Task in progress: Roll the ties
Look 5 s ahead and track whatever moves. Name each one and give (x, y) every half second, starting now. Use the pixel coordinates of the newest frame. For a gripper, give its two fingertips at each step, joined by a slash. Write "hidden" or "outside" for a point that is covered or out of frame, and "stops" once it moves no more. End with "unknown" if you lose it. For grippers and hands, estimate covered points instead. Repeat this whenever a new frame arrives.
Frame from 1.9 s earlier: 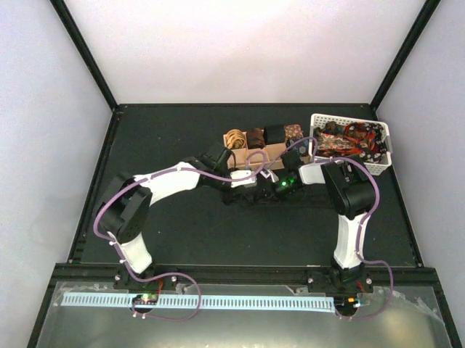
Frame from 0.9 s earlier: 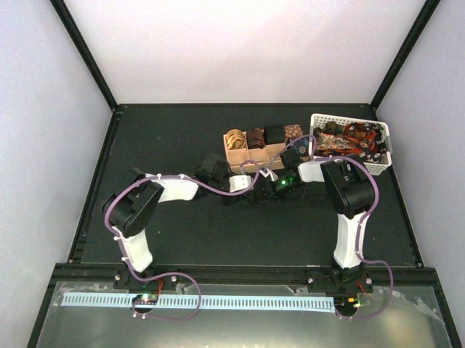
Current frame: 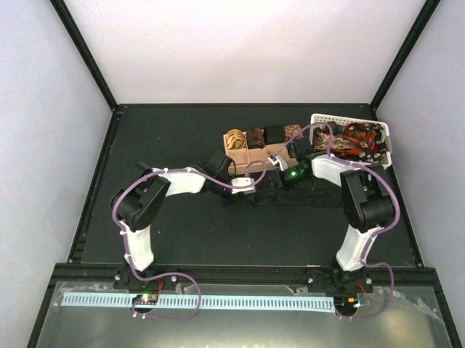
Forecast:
left gripper: (256, 197)/(254, 204) (257, 195)/(255, 202) (255, 193)/(254, 200) (247, 190)/(247, 200) (253, 189)/(253, 199) (257, 189)/(257, 197) (260, 189)/(259, 197) (261, 191)/(260, 198) stops
right gripper: (271, 184)/(277, 191) (266, 187)/(271, 193) (262, 189)/(266, 195) (264, 189)/(268, 195) (264, 189)/(269, 195) (265, 189)/(269, 195) (271, 187)/(276, 194) (271, 186)/(277, 193) (270, 186)/(276, 192) (270, 186)/(275, 192) (274, 187)/(279, 194)

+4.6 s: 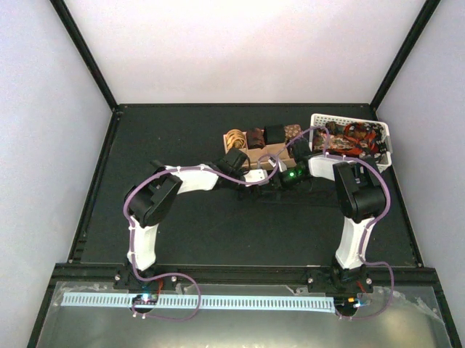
left gripper: (262, 193)/(261, 199) (262, 193)/(260, 200) (266, 191)/(265, 198) (268, 191)/(267, 199) (268, 191)/(267, 199) (266, 194)/(265, 200) (265, 194)/(264, 201) (261, 192)/(260, 202) (270, 193)/(270, 202) (273, 192)/(273, 201) (265, 197)/(265, 204)
right gripper: (270, 186)/(275, 192) (275, 187)/(280, 194) (276, 188)/(280, 195) (276, 189)/(280, 195) (277, 188)/(281, 194) (279, 185)/(284, 192) (275, 189)/(280, 194) (278, 189)/(282, 195) (279, 190)/(283, 196) (279, 190)/(284, 196) (271, 193)/(276, 198)

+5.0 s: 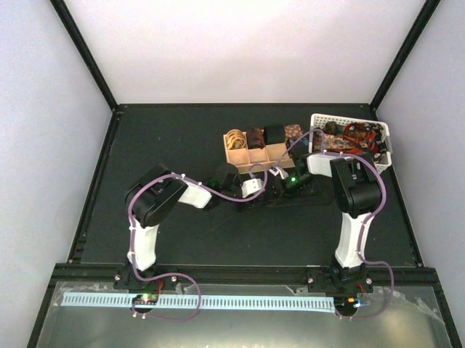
right gripper: (271, 193)/(276, 199) (276, 188)/(281, 194) (277, 190)/(282, 197) (280, 192)/(285, 199) (283, 194)/(288, 200) (277, 194)/(281, 200) (275, 192)/(280, 199) (275, 191)/(279, 198) (280, 184)/(287, 191) (275, 187)/(281, 194) (277, 189)/(282, 195)

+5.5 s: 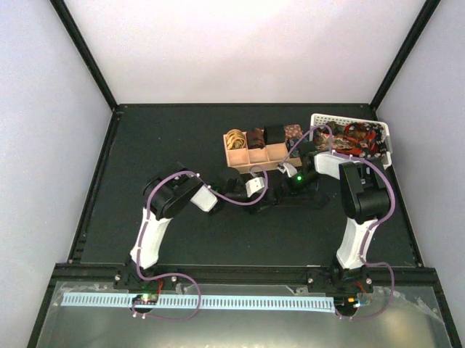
black tie: (295, 199) (292, 199) (288, 199) (288, 199) (288, 199) (288, 198) (289, 198) (290, 198) (282, 199) stops
left gripper: (276, 194)/(275, 204) (273, 196)/(271, 204) (268, 198)/(267, 205) (268, 199)/(267, 205) (266, 197)/(265, 205) (267, 196)/(265, 206) (273, 195)/(272, 205) (278, 196)/(277, 205) (272, 198)/(271, 206) stops

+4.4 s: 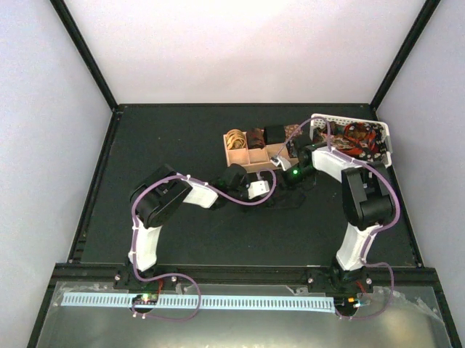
black tie: (282, 199) (282, 199) (282, 199) (283, 199) (283, 199) (277, 202) (275, 204) (275, 204) (275, 204) (275, 203) (268, 200)
left gripper: (272, 199)/(270, 206) (272, 199)/(270, 206) (268, 198)/(267, 207) (274, 196)/(272, 207) (277, 196)/(276, 206) (272, 200)/(271, 208) (270, 202)/(268, 209) (269, 201)/(268, 209) (268, 200)/(267, 210) (271, 199)/(270, 211) (262, 197)/(262, 209)
right gripper: (276, 184)/(282, 191) (274, 188)/(279, 194) (277, 190)/(282, 196) (278, 191)/(283, 197) (279, 191)/(284, 198) (277, 190)/(282, 197) (280, 186)/(285, 192) (276, 191)/(281, 198) (277, 193)/(282, 200) (278, 195)/(283, 202) (272, 192)/(277, 198)

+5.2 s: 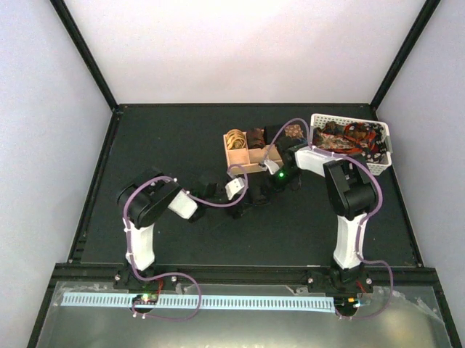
left gripper: (250, 196)/(249, 208) (259, 193)/(259, 204) (265, 191)/(266, 201) (265, 191)/(265, 201) (265, 193)/(265, 202) (265, 193)/(265, 202) (265, 193)/(265, 202) (263, 194)/(263, 204) (264, 193)/(263, 204) (267, 192)/(267, 202) (270, 191)/(269, 202)
right gripper: (264, 187)/(270, 194) (265, 188)/(270, 195) (265, 189)/(270, 196) (267, 188)/(272, 194) (271, 181)/(277, 189) (265, 186)/(272, 192) (267, 186)/(273, 192) (268, 186)/(275, 193) (270, 187)/(276, 194) (272, 187)/(278, 194) (275, 187)/(280, 194)

